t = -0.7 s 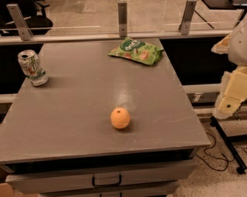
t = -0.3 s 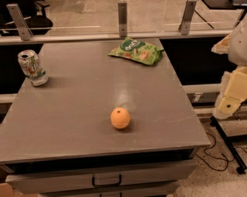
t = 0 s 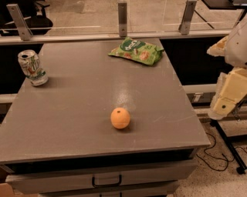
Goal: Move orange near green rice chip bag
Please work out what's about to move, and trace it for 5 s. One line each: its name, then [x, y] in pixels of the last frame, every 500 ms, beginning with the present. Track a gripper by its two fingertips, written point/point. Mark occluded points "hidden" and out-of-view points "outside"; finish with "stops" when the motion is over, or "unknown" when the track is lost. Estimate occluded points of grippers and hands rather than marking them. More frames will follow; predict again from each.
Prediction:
orange: [120, 118] [120, 118] [120, 118] [120, 118] [120, 118] [115, 120] [121, 110] [133, 94] [144, 79] [157, 65] [163, 57]
robot gripper: [214, 116]/[208, 52] [176, 124]/[170, 64] [144, 131]/[138, 75] [134, 137]/[130, 89] [122, 133]/[120, 107] [116, 132]/[114, 110] [121, 121]/[120, 102] [132, 105]/[132, 87] [143, 90]/[143, 72] [155, 76]/[156, 58] [161, 66]/[161, 51]

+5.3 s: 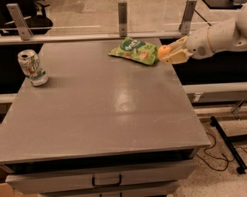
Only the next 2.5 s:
orange: [165, 53] [162, 57] [160, 61] [158, 63] stops
robot gripper: [162, 62]/[163, 48] [159, 65]/[161, 52] [157, 68]/[158, 56] [155, 72]/[160, 56] [156, 78]/[171, 50] [174, 74]/[192, 40]

